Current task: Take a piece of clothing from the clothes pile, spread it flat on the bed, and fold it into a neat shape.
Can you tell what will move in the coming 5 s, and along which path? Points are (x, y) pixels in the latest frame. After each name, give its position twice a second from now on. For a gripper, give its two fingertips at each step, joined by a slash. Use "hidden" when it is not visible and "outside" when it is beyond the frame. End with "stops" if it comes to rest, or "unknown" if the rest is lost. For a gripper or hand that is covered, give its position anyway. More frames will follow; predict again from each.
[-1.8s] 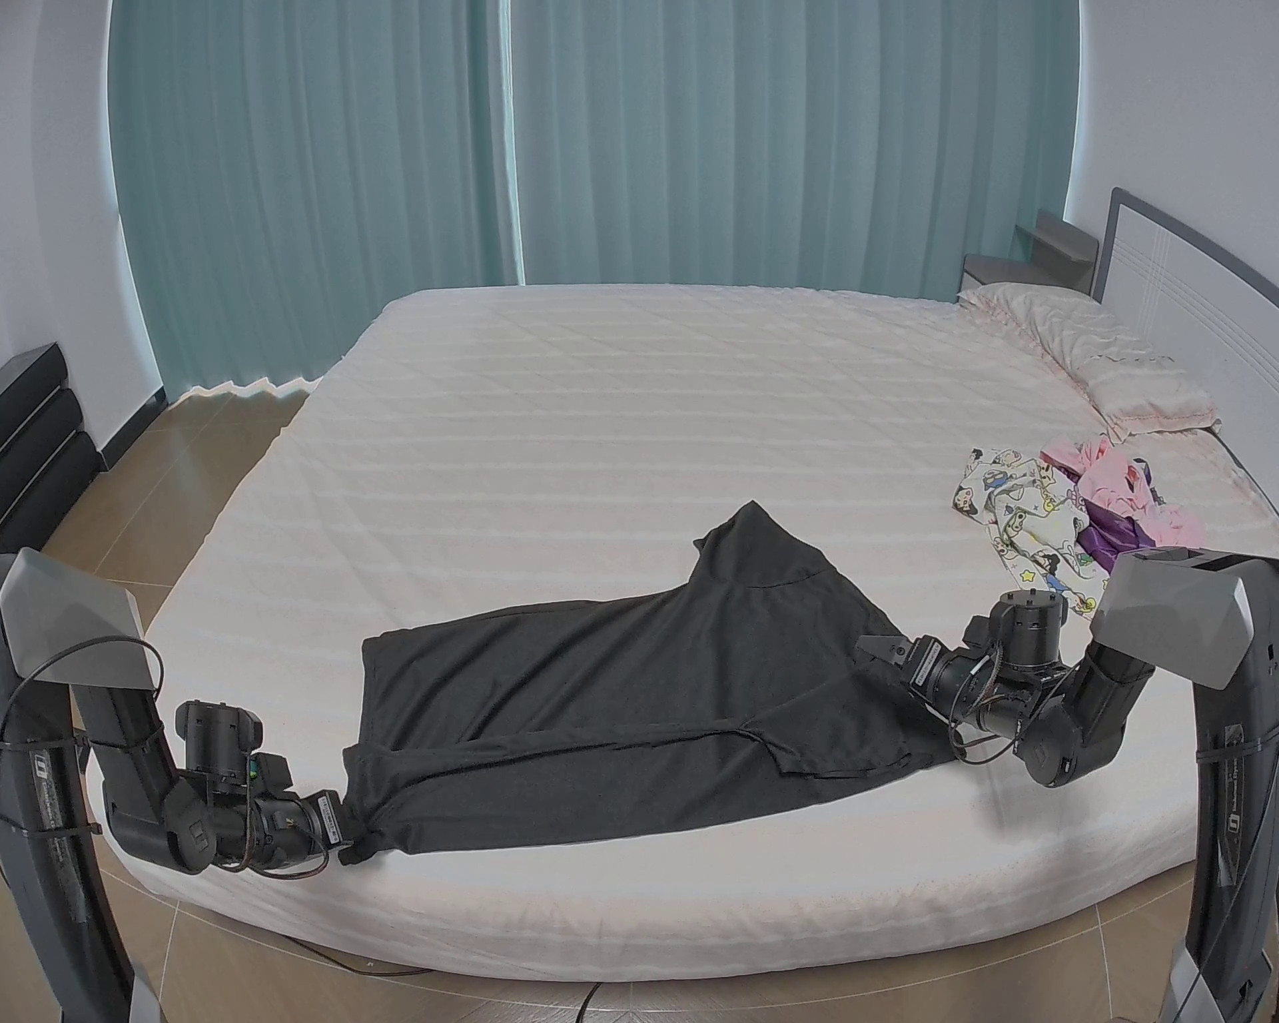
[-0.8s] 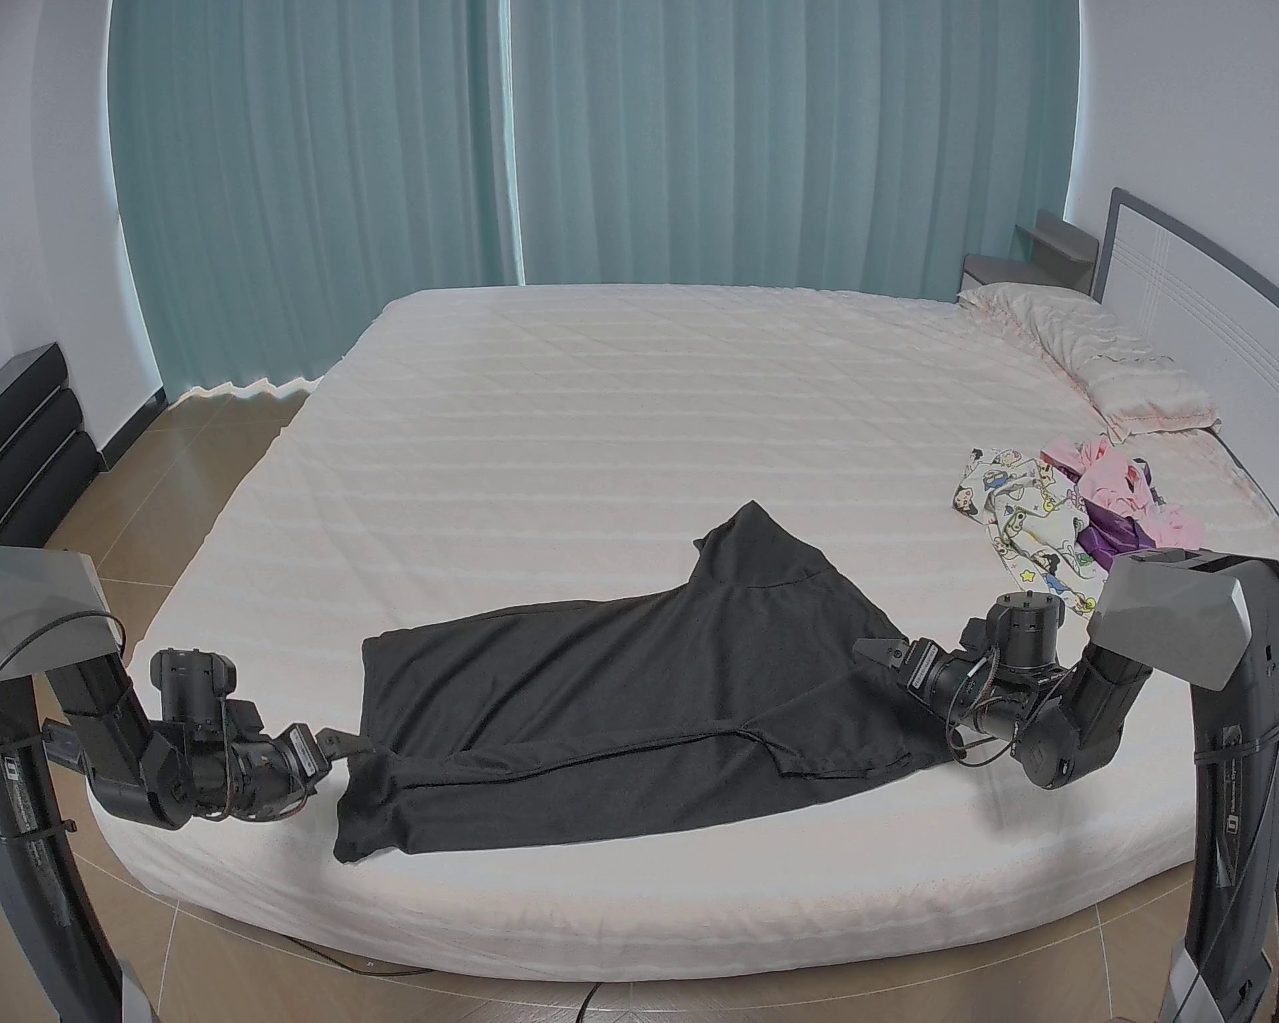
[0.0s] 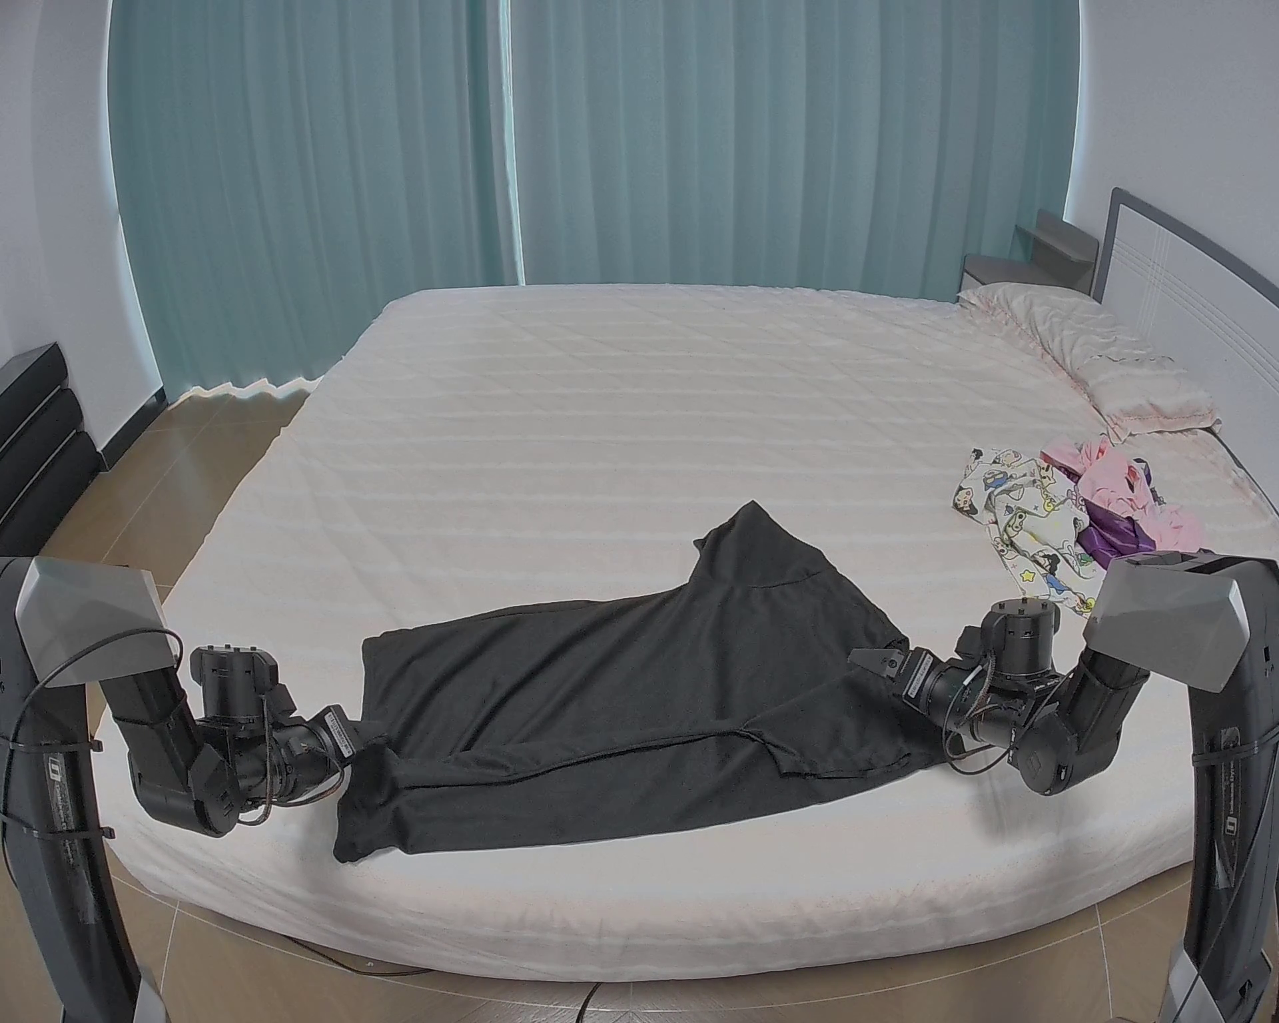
black T-shirt: (649, 707) (649, 707) (649, 707) (649, 706) (649, 704) (649, 703) (650, 731) (652, 765) (629, 771) (611, 780) (605, 798)
robot's left gripper: (353, 749)/(380, 730) (360, 749)/(364, 746) (360, 747)/(363, 744) (355, 746)/(359, 743) (357, 749)/(361, 746) (334, 769)/(387, 725) (311, 747)/(357, 692) (310, 747)/(356, 692) (316, 751)/(363, 696) (314, 747)/(361, 694) (298, 734)/(347, 680)
robot's right gripper: (856, 654)/(904, 689) (856, 652)/(910, 674) (851, 665)/(903, 680) (879, 661)/(882, 662) (882, 649)/(885, 650) (874, 635)/(932, 656) (905, 635)/(960, 673) (895, 642)/(951, 682) stops

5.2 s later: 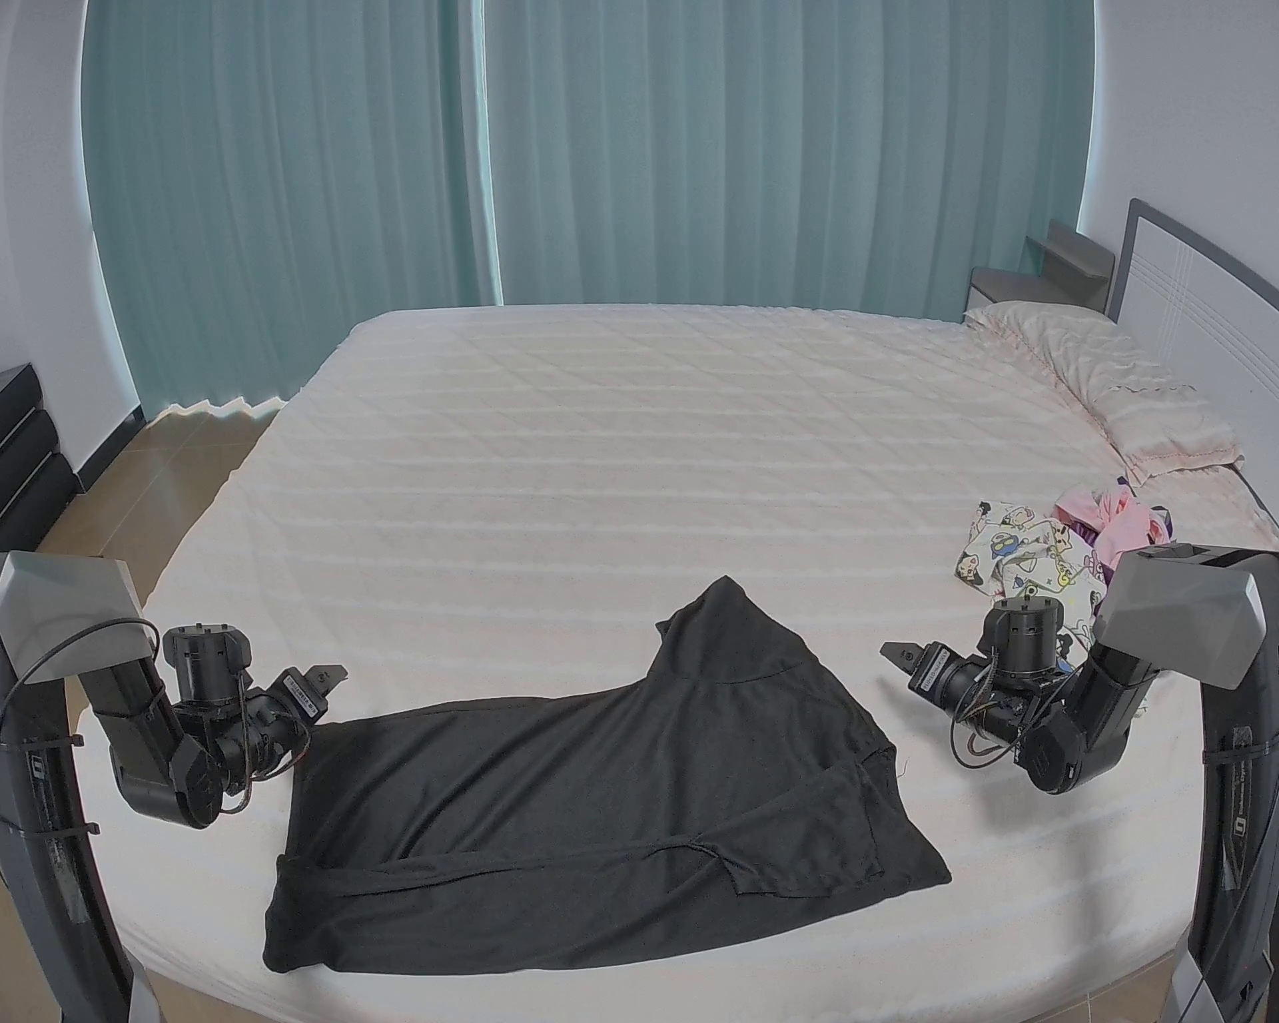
robot's left gripper: (290, 726)/(341, 674) (291, 741)/(345, 695) (289, 744)/(342, 698) (313, 718)/(316, 715) (284, 700)/(287, 697) (270, 686)/(273, 682) (271, 689)/(274, 686) (272, 690)/(274, 686) (271, 688)/(273, 684) (266, 674)/(269, 671) (263, 671)/(266, 668)
robot's right gripper: (887, 647)/(944, 686) (884, 652)/(941, 690) (878, 655)/(936, 692) (849, 639)/(908, 673) (798, 604)/(861, 631) (743, 611)/(809, 627) (736, 612)/(801, 628) (766, 625)/(772, 627) (796, 596)/(799, 597) (800, 589)/(804, 590) (802, 581)/(805, 582)

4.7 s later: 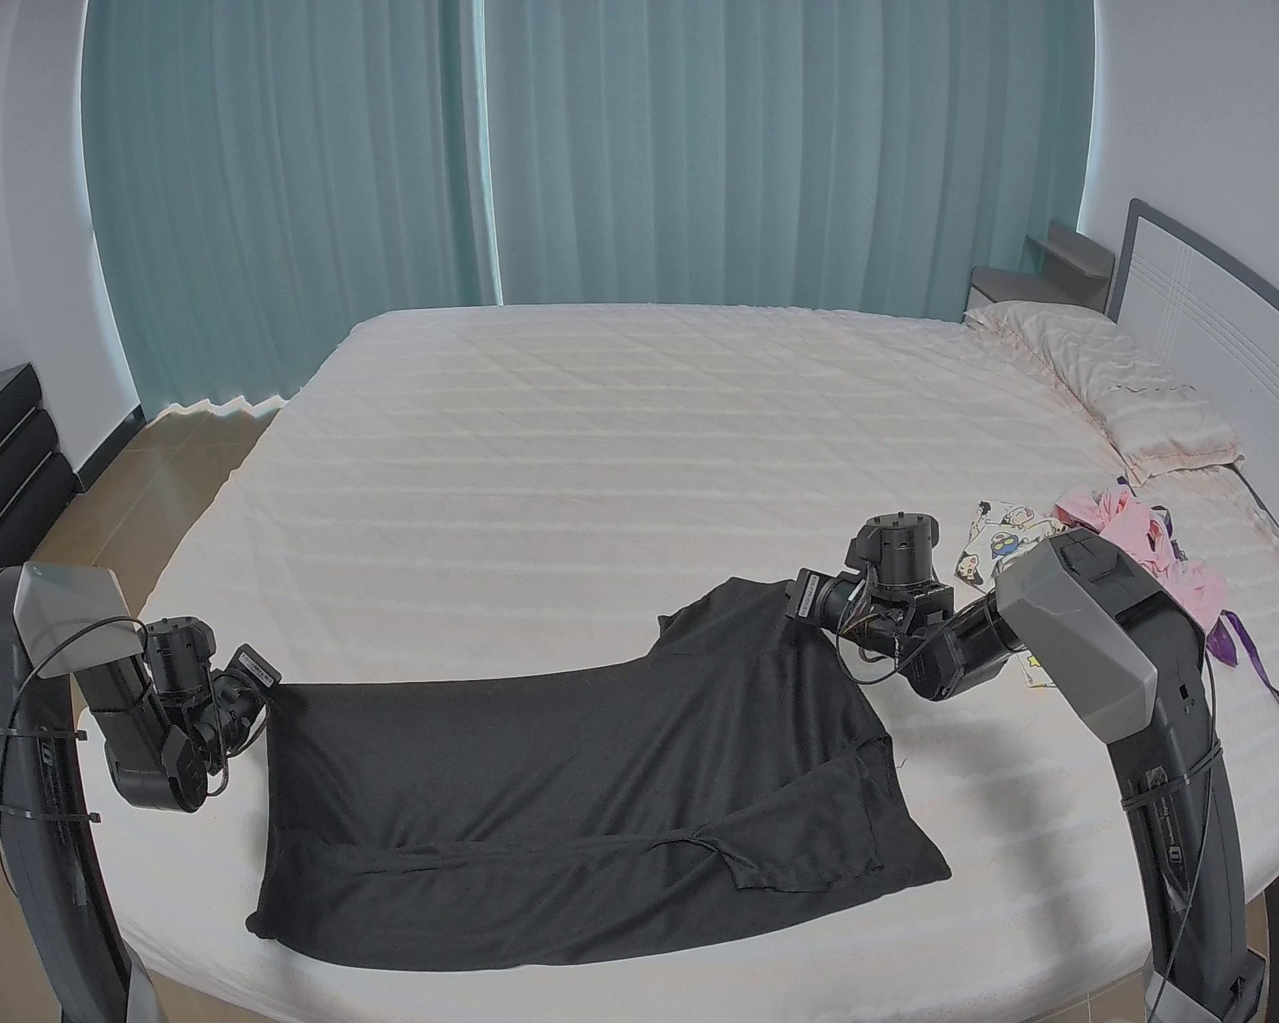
black T-shirt: (594, 795) (595, 791) (593, 786) (592, 786) (592, 793) (595, 809) (598, 823) (600, 833) stops
robot's left gripper: (265, 675)/(267, 671) (266, 667)/(268, 663) (253, 652)/(255, 649) (251, 660)/(254, 657) (246, 677)/(249, 673) (241, 703)/(244, 700) (250, 763)/(254, 761) (262, 814)/(267, 813) (268, 832)/(272, 831) (234, 846)/(299, 826) (237, 843)/(271, 787)
robot's right gripper: (797, 584)/(800, 585) (811, 590)/(814, 591) (816, 582)/(820, 583) (816, 585)/(819, 586) (829, 604)/(832, 605) (840, 634)/(844, 635) (847, 691)/(851, 691) (854, 726)/(857, 726) (854, 746)/(862, 745) (828, 730)/(897, 725) (808, 704)/(872, 718)

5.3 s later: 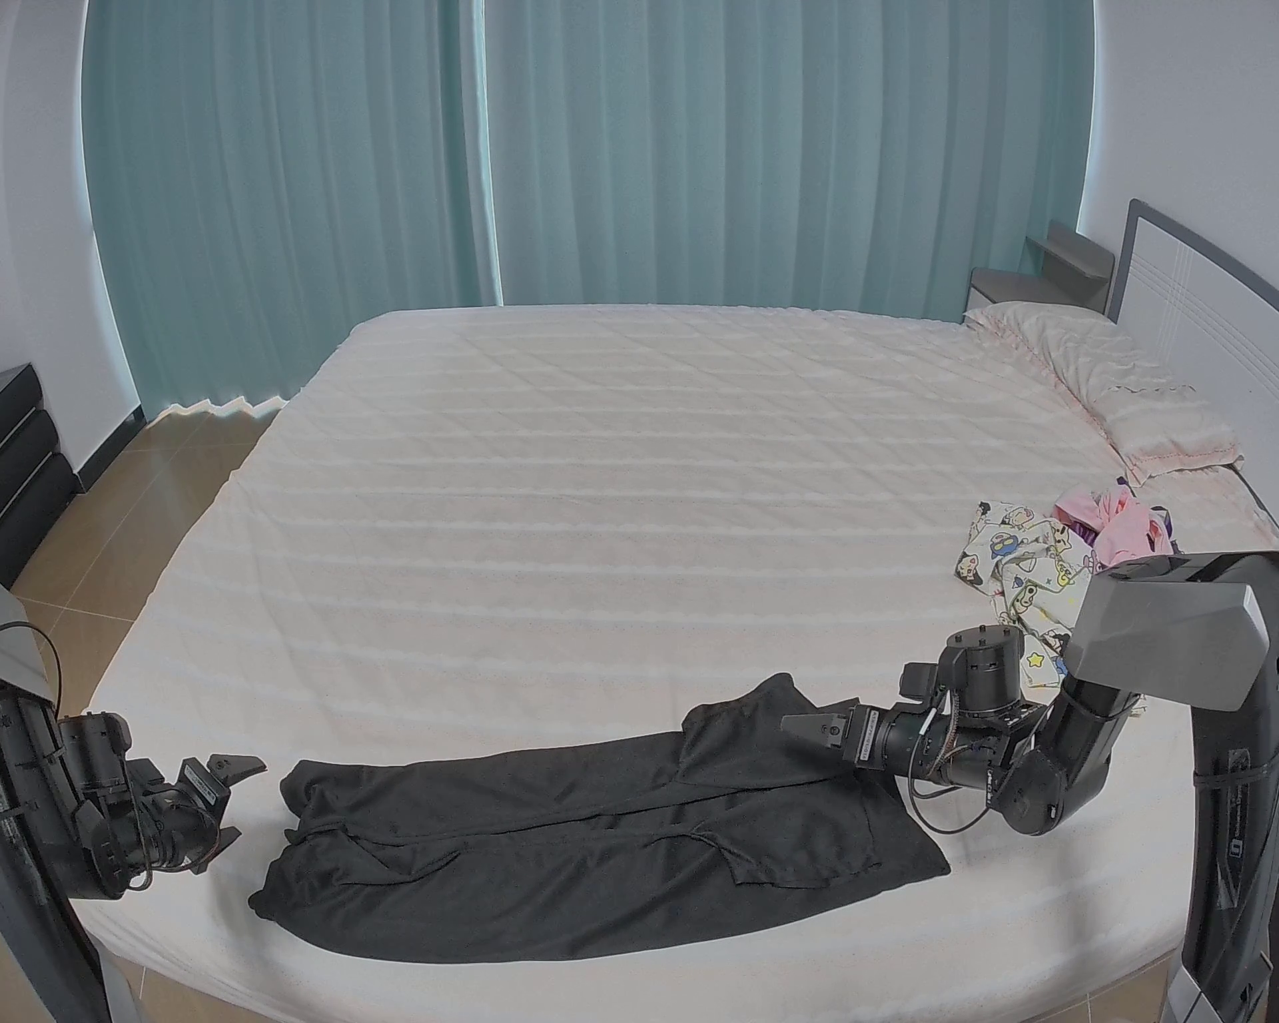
black T-shirt: (605, 835) (606, 835) (608, 836) (608, 837) (608, 837) (608, 837) (607, 831) (605, 820) (604, 809) stops
robot's left gripper: (237, 831)/(261, 765) (235, 826)/(259, 761) (234, 827)/(260, 763) (235, 827)/(261, 763) (235, 827)/(261, 763) (235, 829)/(261, 764) (235, 830)/(261, 766) (235, 833)/(261, 769) (236, 864)/(280, 819) (259, 889)/(314, 858) (275, 900)/(279, 898)
robot's right gripper: (788, 718)/(849, 731) (814, 736)/(831, 740) (842, 762)/(845, 762) (851, 774)/(854, 775) (852, 781)/(858, 781) (825, 739)/(885, 744) (742, 734)/(811, 741) (737, 754)/(807, 770) (766, 752)/(833, 771) stops

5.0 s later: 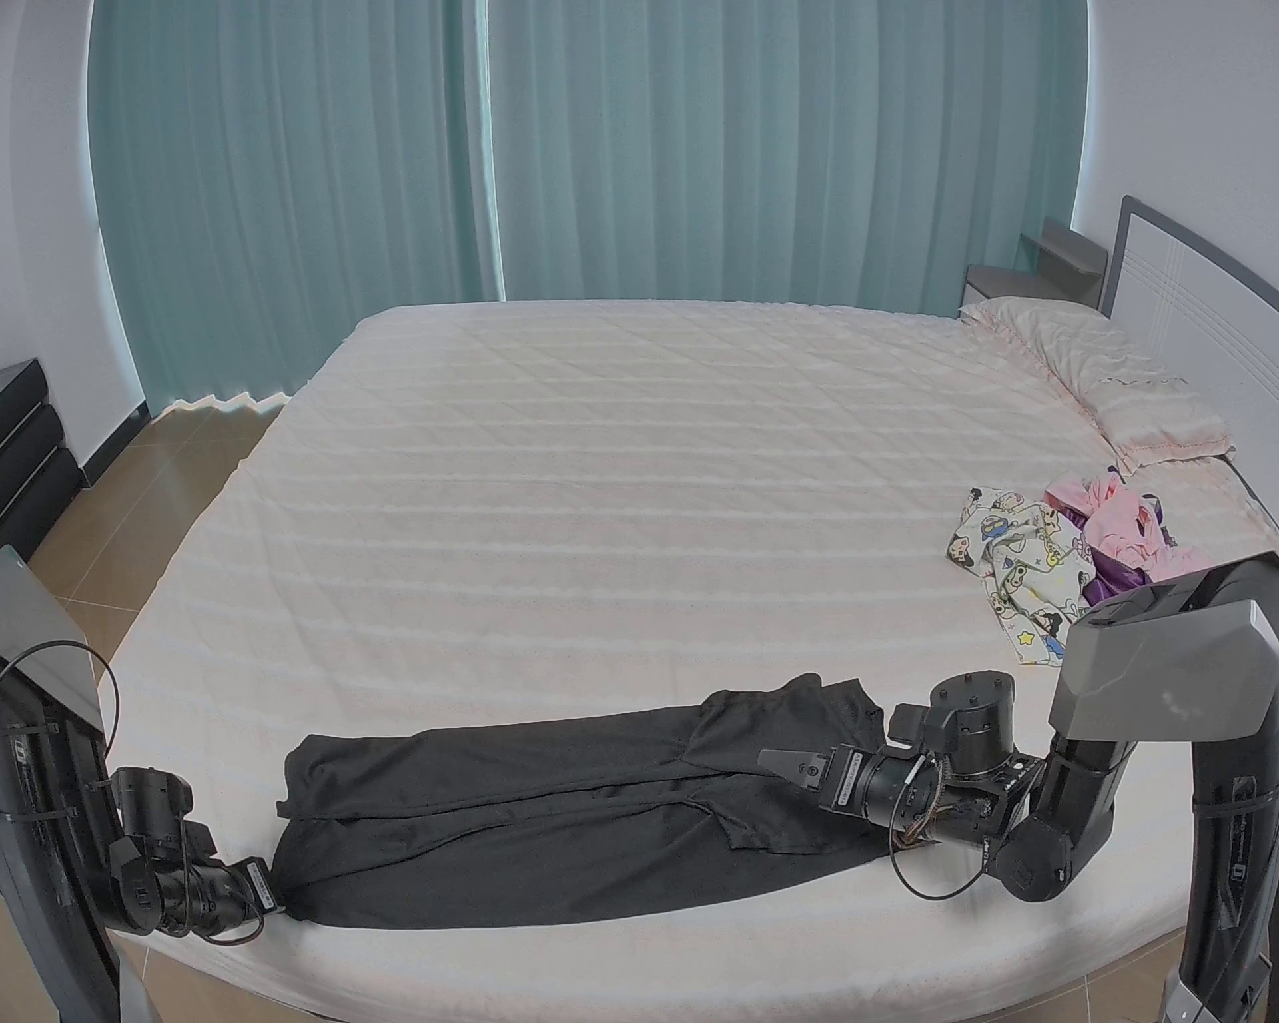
black T-shirt: (598, 809) (594, 811) (594, 811) (594, 811) (594, 811) (594, 811) (592, 809) (588, 809) (588, 809) (588, 798) (588, 777)
robot's left gripper: (275, 900)/(279, 898) (262, 917)/(282, 911) (217, 868)/(275, 832) (223, 850)/(277, 806) (246, 771)/(295, 719) (287, 764)/(306, 747) (291, 744)/(293, 741) (277, 733)/(279, 730) (248, 760)/(293, 706) (249, 831)/(297, 786) (254, 860)/(312, 838)

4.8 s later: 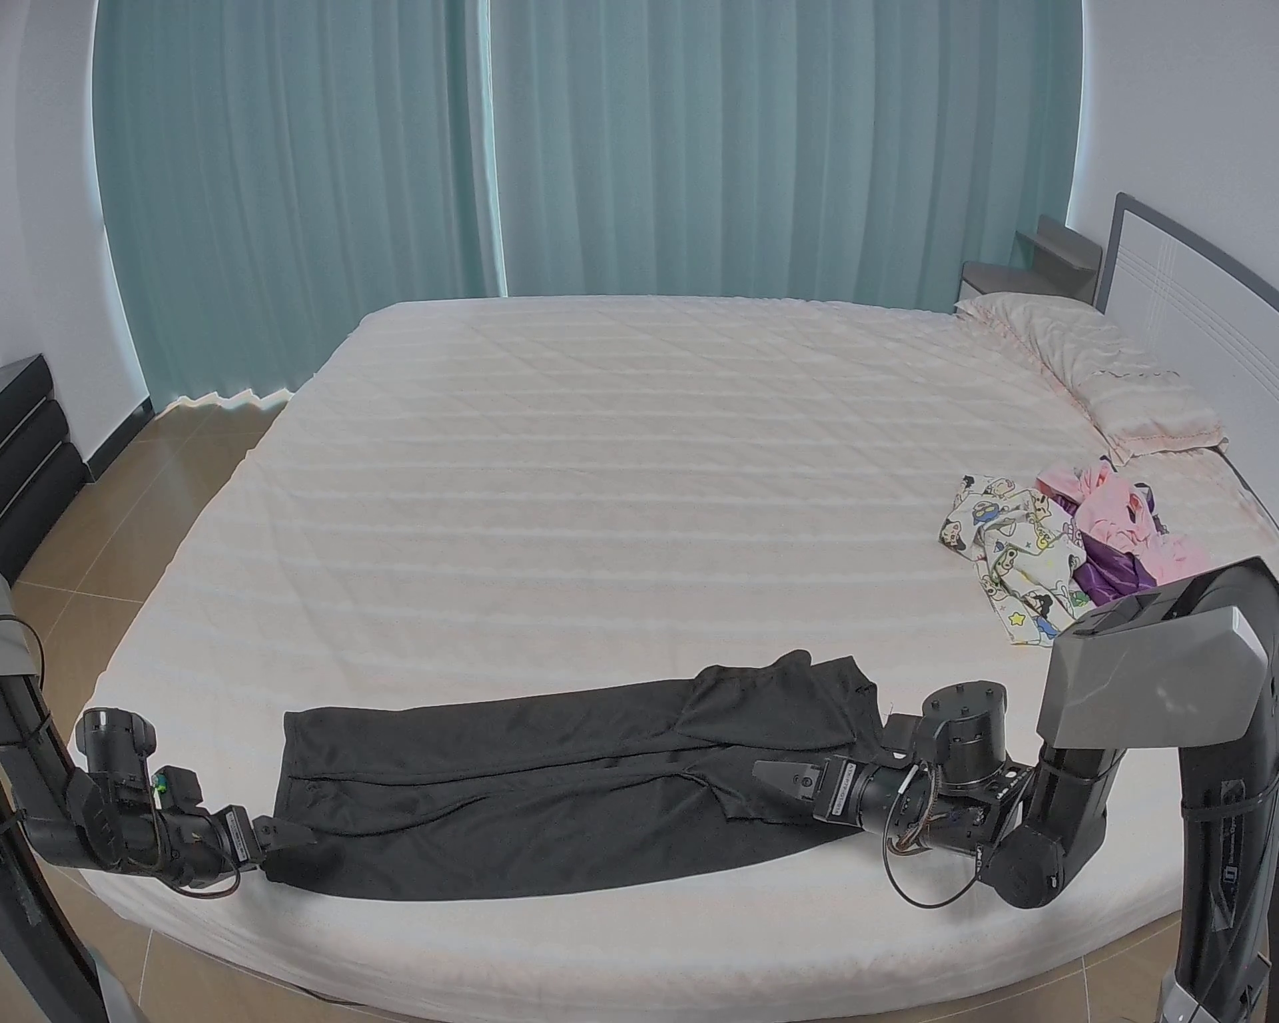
robot's left gripper: (254, 864)/(311, 837) (255, 848)/(312, 828) (276, 868)/(283, 866) (274, 889)/(278, 888) (227, 872)/(290, 860) (264, 814)/(317, 779) (287, 810)/(345, 782) (303, 807)/(328, 796) (293, 795)/(297, 793) (290, 791)/(293, 789) (274, 800)/(309, 779)

